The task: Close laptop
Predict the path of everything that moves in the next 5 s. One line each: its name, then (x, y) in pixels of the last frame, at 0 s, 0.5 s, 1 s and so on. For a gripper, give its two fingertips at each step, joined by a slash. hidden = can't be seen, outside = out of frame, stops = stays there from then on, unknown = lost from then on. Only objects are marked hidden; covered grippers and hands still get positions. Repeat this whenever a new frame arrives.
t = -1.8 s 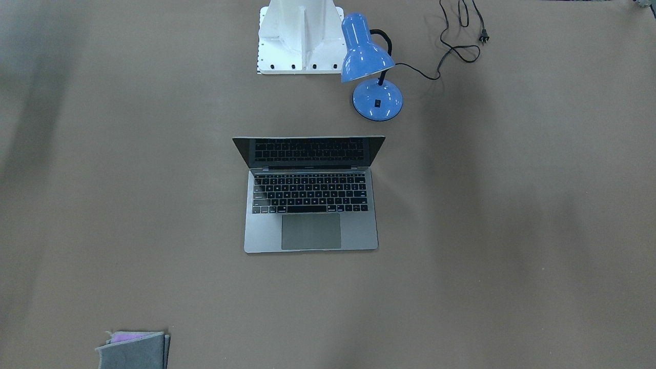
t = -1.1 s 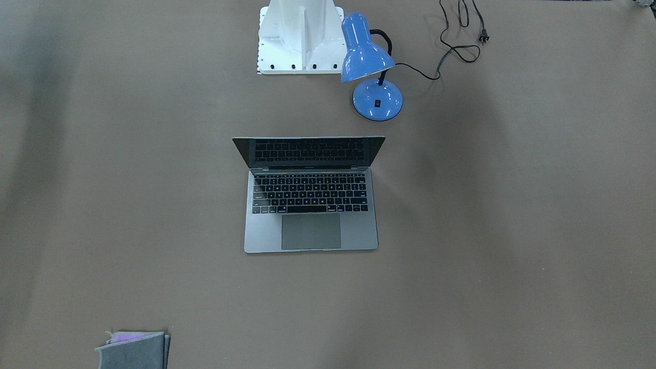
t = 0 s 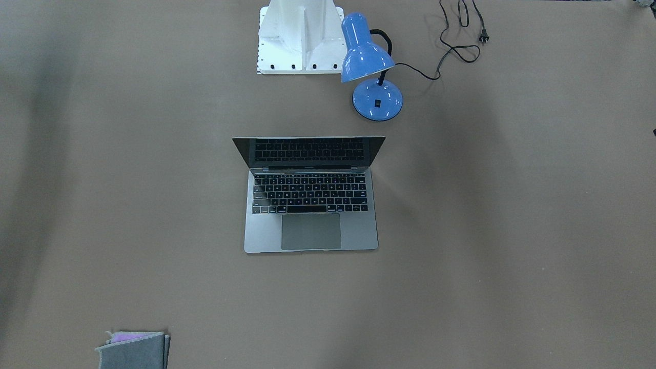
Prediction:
robot's left gripper: outside/(646, 136) (606, 141)/(590, 134) (518, 125)/(518, 125) (449, 119)/(449, 119) (414, 124)/(414, 124) (382, 125)/(382, 125) (373, 127)/(373, 127) (368, 132)/(368, 132) (365, 135)/(365, 135) (362, 146)/(362, 146) (363, 168)/(363, 168)
robot's right gripper: outside outside (34, 87)/(34, 87) (93, 83)/(93, 83) (165, 85)/(165, 85) (208, 85)/(208, 85) (229, 96)/(229, 96) (244, 113)/(244, 113) (252, 132)/(252, 132) (250, 153)/(250, 153) (260, 177)/(260, 177)

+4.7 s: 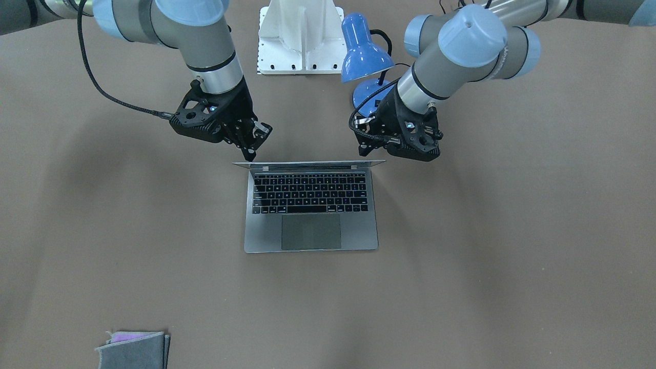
robot's left gripper: (360, 153)/(360, 153) (365, 176)/(365, 176) (363, 199)/(363, 199) (366, 219)/(366, 219) (369, 228)/(369, 228) (368, 230)/(368, 230) (369, 234)/(369, 234) (366, 233)/(366, 233) (366, 217)/(363, 217) (423, 178)/(393, 173) (549, 158)/(501, 149)
robot's right gripper: (252, 160)/(252, 160) (262, 189)/(262, 189) (265, 204)/(265, 204) (266, 214)/(266, 214) (270, 226)/(270, 226) (270, 233)/(270, 233) (269, 233)/(269, 233) (269, 234)/(269, 234) (229, 243)/(229, 243) (151, 219)/(136, 215) (50, 165)/(3, 163)

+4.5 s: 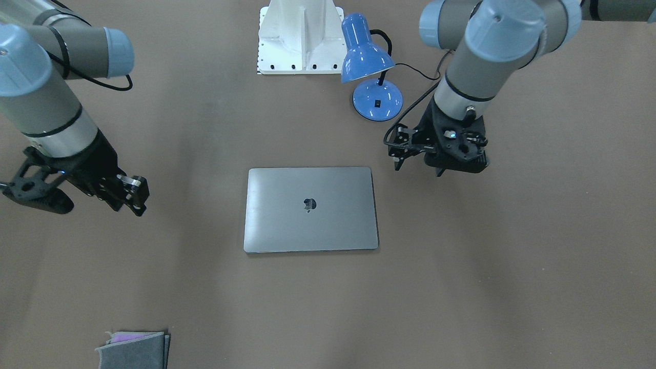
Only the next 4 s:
robot's left gripper: (429, 175)/(397, 170) (557, 158)/(508, 149) outside/(632, 130) outside outside outside stops
robot's right gripper: (146, 216)/(130, 212) (43, 162)/outside outside outside outside outside outside outside outside

